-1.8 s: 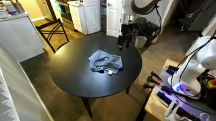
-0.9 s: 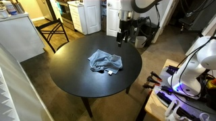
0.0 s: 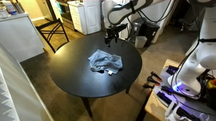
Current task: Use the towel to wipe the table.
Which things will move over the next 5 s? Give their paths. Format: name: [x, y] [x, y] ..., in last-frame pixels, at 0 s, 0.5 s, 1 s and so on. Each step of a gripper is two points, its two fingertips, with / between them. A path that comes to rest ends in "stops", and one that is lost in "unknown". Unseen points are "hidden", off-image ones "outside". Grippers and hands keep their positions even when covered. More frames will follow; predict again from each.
blue towel: [106, 62] [106, 62] [106, 62] [106, 62] [106, 62] [104, 63] [104, 63] [104, 63] [105, 63] [107, 61] [111, 54]
gripper: [116, 43]/[110, 47] [115, 43]/[109, 47] [114, 49]/[107, 53] [114, 54]/[107, 57] [115, 58]/[107, 61] [112, 61]/[104, 62] [113, 60]/[105, 62] [113, 60]/[106, 62] [111, 60]/[107, 61] [109, 60]/[109, 61] [112, 50]/[112, 50]

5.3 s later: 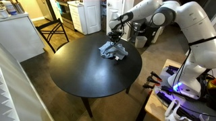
blue towel: [113, 51] [115, 53] [107, 60] [98, 68] [98, 67] [106, 58] [112, 54] [113, 55] [103, 66] [101, 67] [100, 64]
gripper: [116, 45]/[115, 45] [116, 49]/[116, 49] [107, 58]/[106, 58] [97, 63]/[96, 64] [98, 62]/[97, 62] [111, 55]/[111, 55] [120, 49]/[119, 49] [117, 51]/[117, 51] [105, 61]/[105, 61] [96, 71]/[95, 71] [101, 60]/[101, 60]

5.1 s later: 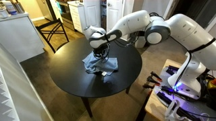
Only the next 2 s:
blue towel: [100, 64] [114, 53] [111, 54] stops
gripper: [103, 58]/[103, 58] [117, 49]/[117, 49] [113, 48]/[112, 49] [113, 47]/[108, 48] [117, 47]/[110, 49]

